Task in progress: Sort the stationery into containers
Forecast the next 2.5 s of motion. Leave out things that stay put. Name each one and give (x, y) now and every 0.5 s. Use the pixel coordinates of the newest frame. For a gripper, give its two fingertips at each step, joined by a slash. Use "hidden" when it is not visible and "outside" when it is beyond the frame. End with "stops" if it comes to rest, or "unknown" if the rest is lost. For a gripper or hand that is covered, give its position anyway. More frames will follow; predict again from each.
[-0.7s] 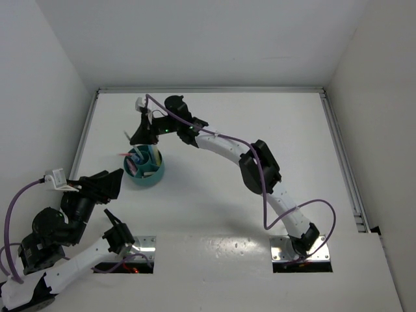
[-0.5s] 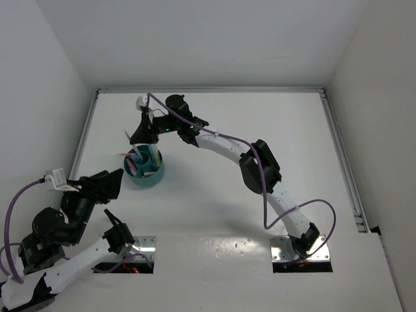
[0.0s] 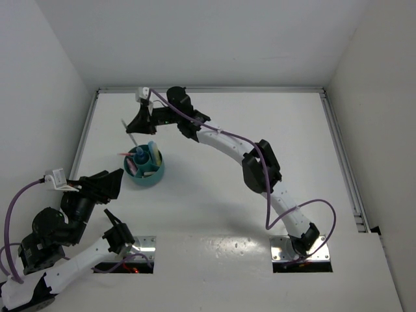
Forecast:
thin grey pen: (130, 133) (135, 137) (135, 141) (135, 145) stops
robot's left gripper: (109, 170)/(123, 168) (109, 170)/(123, 168) (109, 170)/(123, 168) (109, 170)/(123, 168) (109, 169)/(123, 167) (128, 156)/(143, 155)
robot's right gripper: (127, 129)/(127, 129) (132, 133)/(132, 133) (135, 139)/(136, 139) (135, 145)/(136, 138) (135, 136)/(136, 128) (184, 107)/(197, 92)

